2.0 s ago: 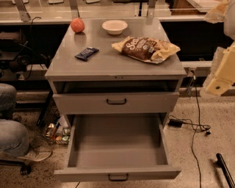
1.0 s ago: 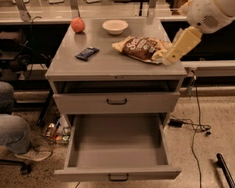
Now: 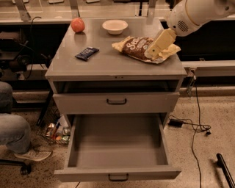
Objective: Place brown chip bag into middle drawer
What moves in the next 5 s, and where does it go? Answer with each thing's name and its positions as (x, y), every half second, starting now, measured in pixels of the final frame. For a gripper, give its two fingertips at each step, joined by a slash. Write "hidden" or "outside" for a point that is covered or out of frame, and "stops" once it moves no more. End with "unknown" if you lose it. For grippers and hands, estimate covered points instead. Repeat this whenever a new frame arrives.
brown chip bag: (146, 50) (146, 50) (146, 50) (146, 50) (146, 50) (149, 51) (157, 51) (163, 51) (170, 51) (172, 76) (170, 108)
robot gripper: (147, 55)/(165, 18) (142, 54)/(159, 22) (136, 52)/(152, 25) (130, 55)/(145, 32) (131, 57)/(144, 37) (139, 50)/(144, 43) (151, 43)/(153, 37) (158, 41)/(160, 36) (165, 40)/(167, 35) (166, 64)/(168, 57) (160, 95)/(162, 89)

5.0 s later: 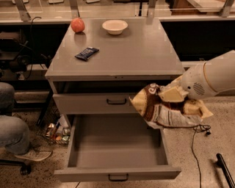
brown chip bag: (170, 108) (170, 109) (166, 124) (159, 141) (152, 149) (143, 150) (131, 146) (118, 142) (111, 140) (106, 141) (107, 147)
robot gripper: (160, 95)/(162, 89) (160, 98)/(162, 91) (155, 113)/(157, 106) (149, 130)/(151, 123) (143, 138)/(145, 133) (135, 140)/(136, 134) (124, 138)/(126, 133) (113, 135)/(115, 130) (107, 133)/(109, 129) (101, 133)/(103, 128) (99, 139)/(109, 126)

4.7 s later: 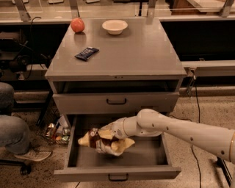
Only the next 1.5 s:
brown chip bag: (105, 142) (108, 149) (108, 151) (108, 151)
robot gripper: (99, 134)/(101, 128) (100, 141)/(113, 125) (115, 141)/(130, 124) (130, 138)/(143, 125)

